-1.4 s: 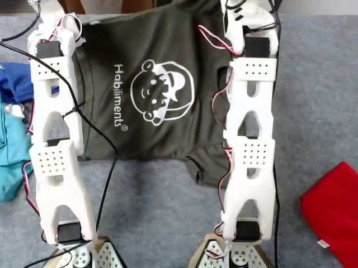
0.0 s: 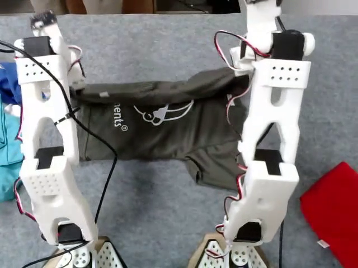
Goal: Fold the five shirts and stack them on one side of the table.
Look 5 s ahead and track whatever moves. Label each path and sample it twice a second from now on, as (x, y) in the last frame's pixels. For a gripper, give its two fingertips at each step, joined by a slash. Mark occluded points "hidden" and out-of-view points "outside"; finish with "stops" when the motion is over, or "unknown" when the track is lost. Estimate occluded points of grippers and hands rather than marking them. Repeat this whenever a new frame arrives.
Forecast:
dark olive T-shirt: (168, 123) (168, 127) stops
left gripper: (76, 95)/(79, 94) (86, 119)/(89, 118) (86, 129)/(89, 128) (86, 140)/(88, 139) (86, 149)/(89, 147) (84, 151)/(94, 144) (81, 131)/(89, 119) (87, 109)/(97, 101) (85, 104)/(93, 99) (85, 102)/(91, 98) (85, 100)/(89, 97)
right gripper: (242, 78)/(245, 78) (244, 116)/(248, 116) (244, 146)/(247, 146) (243, 174)/(246, 173) (243, 180)/(246, 179) (246, 182)/(255, 176) (253, 174)/(265, 168) (242, 125)/(254, 122) (239, 106)/(249, 104) (239, 104)/(247, 103) (238, 103)/(244, 102)

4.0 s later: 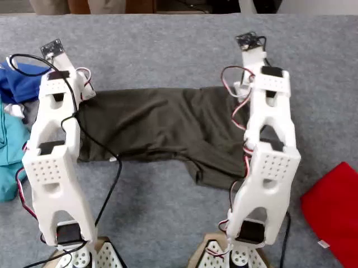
left gripper: (85, 104)/(93, 99) (85, 102)/(91, 98) (85, 100)/(89, 97) (84, 98)/(87, 96) (86, 103)/(89, 101) (87, 108)/(90, 106) (88, 116)/(92, 114) (91, 135)/(94, 133) (93, 147)/(96, 145) stops
right gripper: (239, 106)/(249, 104) (239, 104)/(247, 103) (238, 103)/(244, 102) (237, 101)/(241, 100) (225, 110)/(228, 109) (212, 120)/(215, 118) (202, 129)/(205, 127) (200, 137)/(204, 136) (199, 149)/(202, 147) (197, 164)/(200, 162) (204, 161)/(208, 157)

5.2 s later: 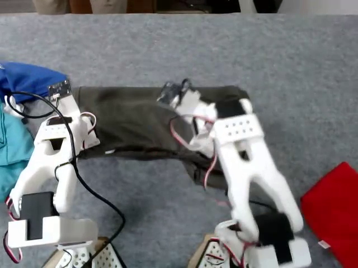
right gripper: (209, 155)/(214, 151) (206, 157)/(215, 151) (203, 176)/(213, 170) (201, 178)/(210, 171) (199, 178)/(207, 171) (197, 179)/(204, 171) (205, 183)/(212, 173) (213, 186)/(218, 176) (215, 187)/(218, 180) (216, 188)/(219, 184) (216, 188)/(219, 184)

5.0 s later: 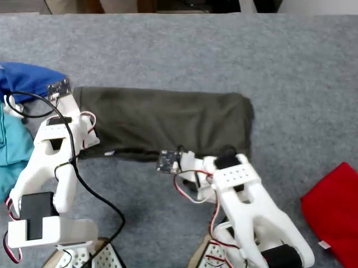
dark olive T-shirt: (167, 129) (166, 126) (163, 121) stops
left gripper: (93, 146)/(96, 144) (93, 146)/(96, 144) (93, 146)/(96, 144) (93, 146)/(96, 144) (93, 146)/(96, 144) (93, 146)/(96, 144) (93, 147)/(96, 145) (79, 135)/(85, 127) (66, 126)/(77, 119) (67, 125)/(80, 120) (77, 123)/(84, 120)
right gripper: (216, 188)/(219, 184) (223, 155)/(225, 151) (218, 117)/(221, 113) (216, 109)/(218, 105) (211, 116)/(215, 110) (198, 121)/(204, 114) (198, 112)/(204, 105) (223, 106)/(229, 99) (239, 108)/(246, 101) stops

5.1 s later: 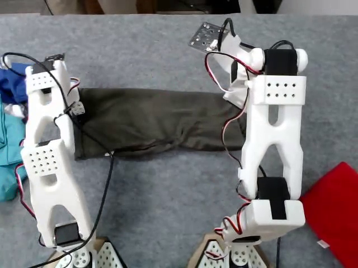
dark olive T-shirt: (163, 121) (164, 121) (169, 121) (184, 121) (192, 121) (199, 120) (203, 120) (206, 120) stops
left gripper: (78, 123)/(84, 121) (84, 122)/(87, 120) (103, 116)/(106, 115) (140, 110)/(143, 110) (162, 103)/(165, 103) (192, 110)/(195, 110) (212, 115)/(215, 115) (222, 117)/(227, 118) (232, 119)/(239, 120) (189, 94)/(198, 93) (130, 93)/(138, 90)
right gripper: (241, 108)/(247, 102) (244, 109)/(251, 103) (270, 116)/(278, 112) (284, 134)/(293, 132) (289, 140)/(298, 140) (294, 141)/(303, 141) (296, 141)/(305, 141) (296, 141)/(305, 141) (295, 141)/(304, 141) (294, 142)/(303, 142) (254, 111)/(264, 109)

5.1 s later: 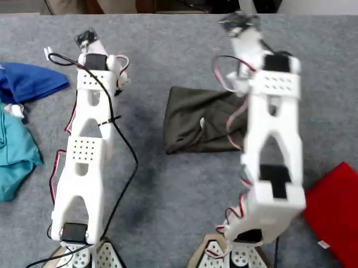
left gripper: (114, 95)/(121, 91) (109, 95)/(115, 91) (109, 95)/(115, 91) (109, 95)/(115, 90) (109, 95)/(115, 90) (109, 94)/(115, 90) (109, 95)/(116, 90) (149, 95)/(156, 93) (182, 104)/(189, 103) (178, 104)/(185, 102) (164, 100)/(171, 97)
right gripper: (240, 100)/(249, 97) (213, 103)/(223, 97) (210, 113)/(218, 108) (220, 120)/(224, 117) (231, 133)/(234, 130) (241, 142)/(245, 139) (247, 132)/(253, 129) (254, 114)/(262, 111) (251, 116)/(259, 113) (251, 115)/(259, 113) (254, 111)/(262, 109)

